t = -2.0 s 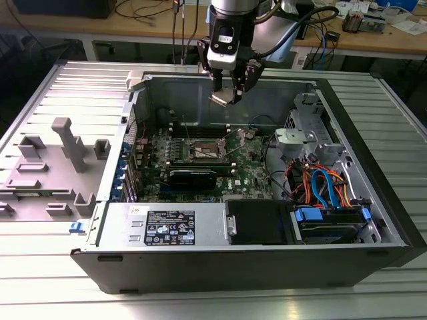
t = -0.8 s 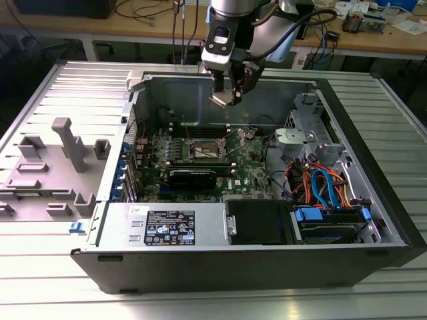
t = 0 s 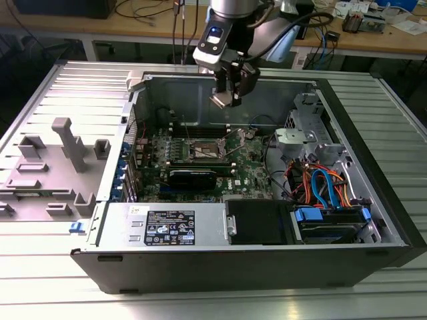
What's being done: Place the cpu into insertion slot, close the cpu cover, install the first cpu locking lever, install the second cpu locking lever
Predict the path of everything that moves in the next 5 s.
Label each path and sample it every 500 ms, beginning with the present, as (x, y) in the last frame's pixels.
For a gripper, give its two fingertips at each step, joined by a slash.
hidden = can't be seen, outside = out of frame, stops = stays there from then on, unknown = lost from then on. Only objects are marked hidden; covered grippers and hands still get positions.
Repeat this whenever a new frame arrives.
silver CPU: (223, 99) (223, 100) (223, 101) (223, 102) (223, 104) (222, 105) (220, 107) (219, 108) stops
gripper: (234, 104)/(221, 93) (234, 106)/(222, 94) (233, 107)/(223, 95) (233, 108)/(224, 95) (232, 110)/(223, 97) (230, 112)/(222, 99) (228, 113)/(220, 101) (227, 115)/(219, 103) stops

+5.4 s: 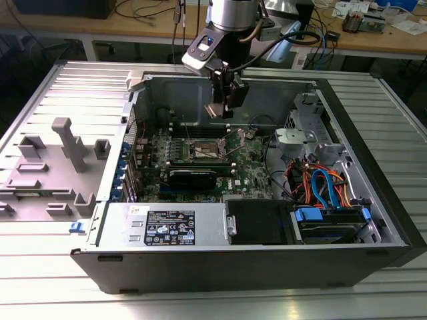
silver CPU: (218, 110) (216, 113) (215, 116) (213, 119) (211, 122) (211, 125) (210, 128) (209, 131) stops
gripper: (226, 117)/(218, 104) (222, 119)/(214, 106) (220, 122)/(214, 109) (219, 125)/(214, 112) (217, 129)/(214, 116) (215, 133)/(212, 119) (213, 136)/(212, 123) (213, 139)/(211, 126) stops

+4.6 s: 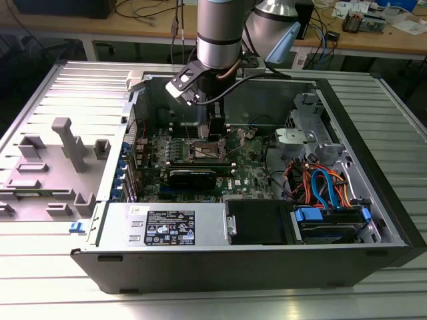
silver CPU: (209, 131) (208, 134) (208, 136) (207, 138) (207, 139) (207, 139) stops
gripper: (213, 139)/(211, 126) (212, 141)/(211, 128) (212, 144)/(211, 131) (212, 146)/(211, 133) (211, 148)/(210, 134) stops

